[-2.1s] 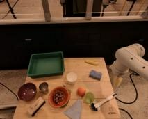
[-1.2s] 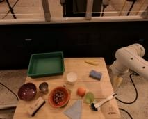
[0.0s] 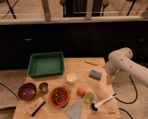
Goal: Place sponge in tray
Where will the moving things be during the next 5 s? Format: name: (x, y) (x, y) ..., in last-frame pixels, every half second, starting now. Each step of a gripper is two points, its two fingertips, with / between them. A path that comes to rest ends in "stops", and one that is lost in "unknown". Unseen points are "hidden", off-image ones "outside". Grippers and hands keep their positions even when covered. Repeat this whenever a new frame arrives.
robot's right gripper: (108, 84)/(104, 69) (106, 82)/(102, 68) (105, 82)/(101, 68) (103, 81)/(100, 68) (103, 80)/(100, 67) (102, 80)/(99, 67) (101, 80)/(99, 67) (100, 80)/(98, 68) (100, 80)/(98, 68) (99, 81)/(97, 68) (98, 81)/(96, 69)

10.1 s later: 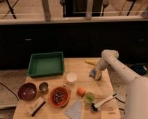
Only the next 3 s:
blue sponge: (96, 75) (95, 75) (95, 74) (95, 74) (95, 74) (95, 73) (95, 72)
robot's right gripper: (96, 79)/(95, 68) (96, 79)/(95, 68) (96, 79)/(95, 68) (96, 79)/(96, 68) (96, 77)/(95, 70) (96, 74)/(96, 72) (96, 73)/(96, 73)

